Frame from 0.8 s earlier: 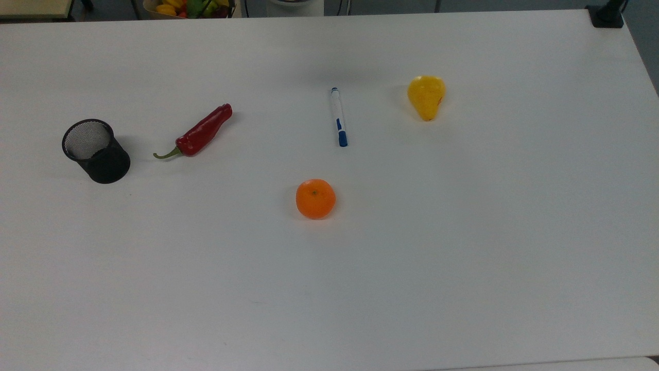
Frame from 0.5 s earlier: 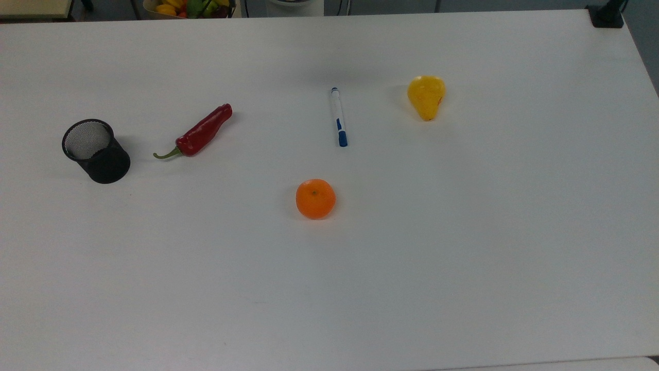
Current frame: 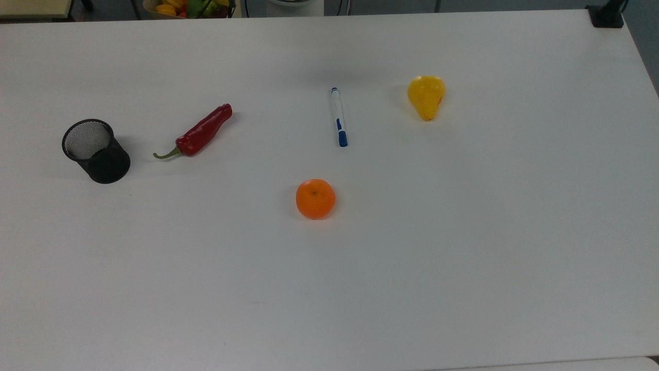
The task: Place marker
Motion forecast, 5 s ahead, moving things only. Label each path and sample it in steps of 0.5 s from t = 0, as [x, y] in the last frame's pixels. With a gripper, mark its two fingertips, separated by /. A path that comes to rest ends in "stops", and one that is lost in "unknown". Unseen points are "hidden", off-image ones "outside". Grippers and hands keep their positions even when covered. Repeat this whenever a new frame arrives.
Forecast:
white marker with blue cap: [339, 116] [339, 116] [339, 116] [339, 116] [339, 116] [339, 116] [339, 116] [339, 116] [338, 117] [333, 107] [321, 66]
black two-finger gripper: outside outside [272, 50]/[331, 40] [292, 76]/[346, 68] [303, 109]/[350, 102] [318, 127]/[356, 120] [323, 132]/[354, 126] [327, 134]/[350, 130] [332, 133]/[345, 131] [329, 121]/[340, 120] [316, 80]/[328, 79]

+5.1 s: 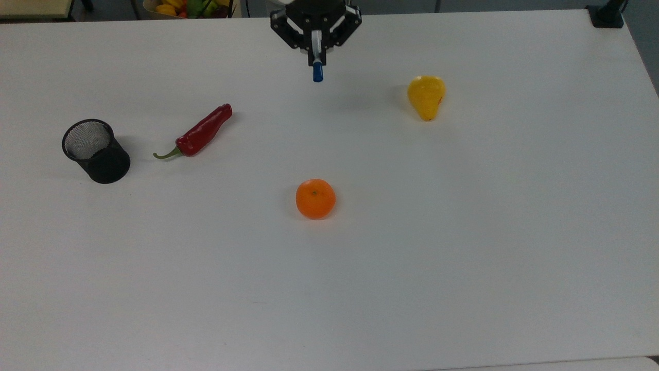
white marker with blue cap: [316, 52] [239, 27] [160, 45] [84, 80] [52, 104] [46, 123] [64, 143] [88, 151] stops
black two-finger gripper: [311, 65]/[324, 65] [235, 41]/[251, 40] [141, 56]/[157, 58] [67, 84]/[82, 88] [35, 107]/[47, 112] [30, 127]/[41, 132] [50, 148]/[61, 152] [49, 145]/[78, 157] [44, 105]/[95, 121] [49, 32]/[103, 40] outside

